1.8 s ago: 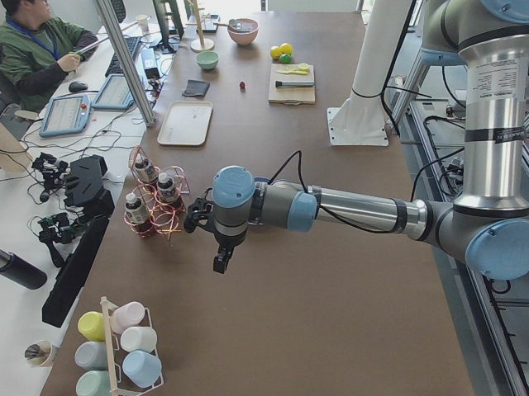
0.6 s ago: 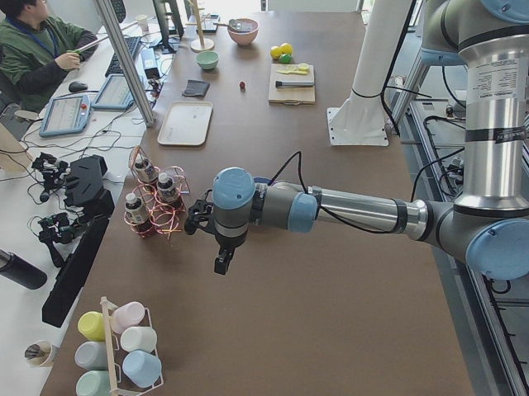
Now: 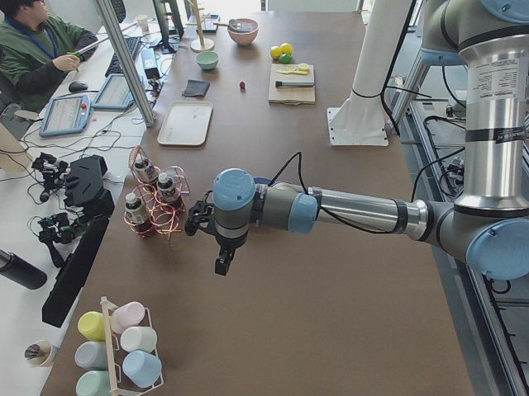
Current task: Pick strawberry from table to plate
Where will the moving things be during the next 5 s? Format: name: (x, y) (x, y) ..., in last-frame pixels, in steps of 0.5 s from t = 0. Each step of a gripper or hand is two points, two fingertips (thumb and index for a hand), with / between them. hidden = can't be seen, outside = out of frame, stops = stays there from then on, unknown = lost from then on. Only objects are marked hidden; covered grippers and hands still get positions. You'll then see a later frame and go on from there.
hand on the left: (77, 56)/(79, 62) (72, 60)/(74, 66) (68, 63)/(70, 69) (68, 65)/(69, 71) (67, 67)/(68, 73) (65, 72)/(65, 77) (61, 75)/(64, 81) (57, 78)/(64, 83) (53, 80)/(64, 86) stops
robot's left gripper: (224, 269)/(236, 241) (224, 270)/(236, 242) (223, 271)/(235, 243) (224, 273)/(235, 245) (224, 275)/(235, 246) (224, 274)/(235, 246) (224, 273)/(235, 245) (217, 268)/(230, 241) (212, 265)/(225, 238) (215, 258)/(230, 232) (223, 250)/(236, 225)

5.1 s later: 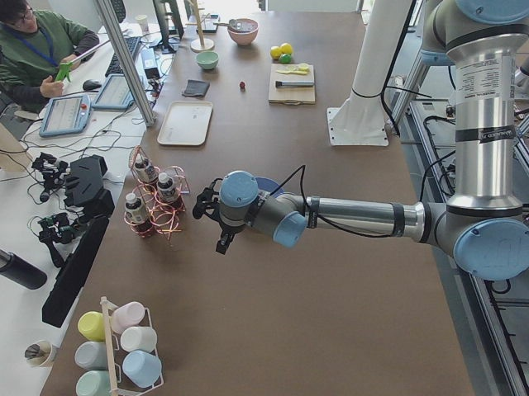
blue plate: (257, 200) (257, 200) (257, 200) (257, 200) (257, 200) (255, 187) (253, 170) (251, 153) (257, 139) (263, 124) (268, 112)
robot's left gripper: (224, 248)/(236, 223) (239, 240)/(247, 216) (251, 229)/(257, 208) (253, 232)/(260, 211) (254, 235)/(259, 217) (255, 229)/(257, 223) (257, 216)/(257, 215) (244, 182)/(244, 181) (250, 150)/(250, 149) (264, 128)/(264, 128) (268, 128)/(268, 127)
robot's right gripper: (261, 11)/(260, 5) (256, 20)/(256, 14) (255, 30)/(256, 25) (256, 34)/(257, 29) (254, 35)/(256, 30) (254, 36)/(256, 31) (254, 36)/(255, 31) (251, 40)/(251, 34) (246, 52)/(247, 45) (247, 64)/(248, 56) (248, 73)/(251, 65)

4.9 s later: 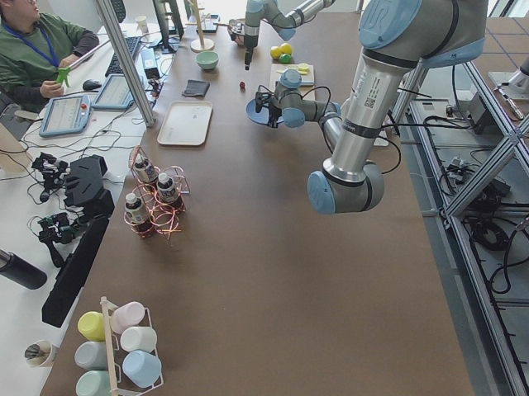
red strawberry: (242, 86) (242, 86) (242, 86) (242, 86) (242, 86) (240, 84) (237, 82) (235, 80) (239, 86) (247, 96) (255, 107)
robot's left gripper: (269, 127)/(269, 127) (268, 133)/(268, 132) (267, 135)/(267, 135) (265, 138)/(265, 133) (264, 142)/(264, 127) (264, 142)/(263, 126) (263, 142)/(262, 125) (254, 141)/(255, 125) (242, 147)/(247, 131) (228, 159)/(236, 143) (230, 184)/(236, 166)
robot's right gripper: (248, 72)/(250, 64) (250, 76)/(253, 68) (250, 79)/(252, 71) (245, 82)/(248, 74) (241, 86)/(244, 77) (241, 88)/(244, 79) (241, 87)/(243, 83) (234, 82)/(235, 79) (238, 87)/(239, 84) (245, 98)/(245, 95) (256, 113)/(257, 109)

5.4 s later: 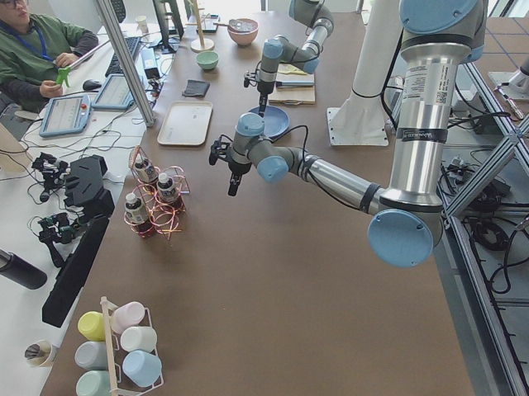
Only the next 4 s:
hand on the left: (57, 82)/(62, 87) (57, 82)/(62, 87) (57, 81)/(62, 87) (57, 81)/(62, 87) (58, 80)/(63, 86) (62, 78)/(65, 84) (63, 75)/(66, 82) (60, 70)/(63, 77) (56, 65)/(59, 72)
robot's left gripper: (231, 195)/(236, 176) (229, 199)/(234, 181) (226, 201)/(231, 182) (226, 202)/(231, 183) (227, 202)/(231, 182) (218, 209)/(227, 190) (199, 239)/(215, 218) (200, 256)/(217, 233) (204, 264)/(221, 240)
robot's right gripper: (260, 117)/(260, 114) (262, 121)/(262, 117) (265, 123)/(265, 119) (266, 126)/(267, 118) (258, 115)/(260, 106) (241, 85)/(243, 77) (239, 48)/(239, 40) (248, 17)/(247, 11) (255, 3)/outside

